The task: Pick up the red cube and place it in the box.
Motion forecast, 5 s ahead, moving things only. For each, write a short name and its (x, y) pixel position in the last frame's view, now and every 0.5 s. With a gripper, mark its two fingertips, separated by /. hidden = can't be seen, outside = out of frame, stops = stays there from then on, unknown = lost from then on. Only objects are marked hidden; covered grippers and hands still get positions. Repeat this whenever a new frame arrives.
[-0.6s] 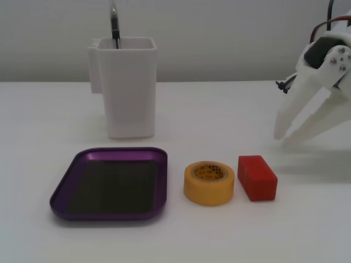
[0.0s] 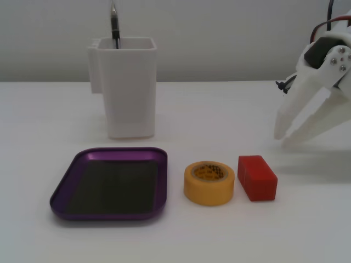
red block: (257, 178) (257, 178) (257, 178) (257, 178) (257, 178) (257, 178) (257, 178) (259, 178) (261, 178) (266, 180) (249, 146)
white gripper: (278, 139)/(284, 146) (278, 139)/(284, 146) (278, 139)/(284, 146) (276, 138)/(282, 145) (267, 109)/(275, 119) (253, 86)/(273, 97) (243, 135)/(285, 135) (239, 160)/(288, 157) (239, 171)/(287, 170) (248, 186)/(298, 181) (233, 150)/(277, 150)

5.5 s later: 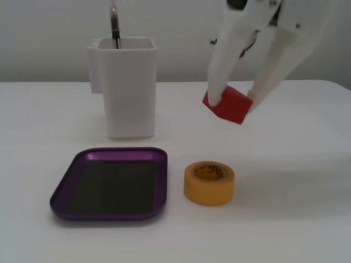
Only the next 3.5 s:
red block: (227, 103) (142, 118) (118, 146) (126, 154) (117, 164) (109, 170) stops
white gripper: (213, 105)/(248, 111) (124, 117)/(154, 132) (103, 148)/(131, 160) (110, 155)/(139, 166) (107, 155)/(141, 167) (107, 118)/(148, 133) (173, 76)/(211, 95) (224, 84)/(248, 109)

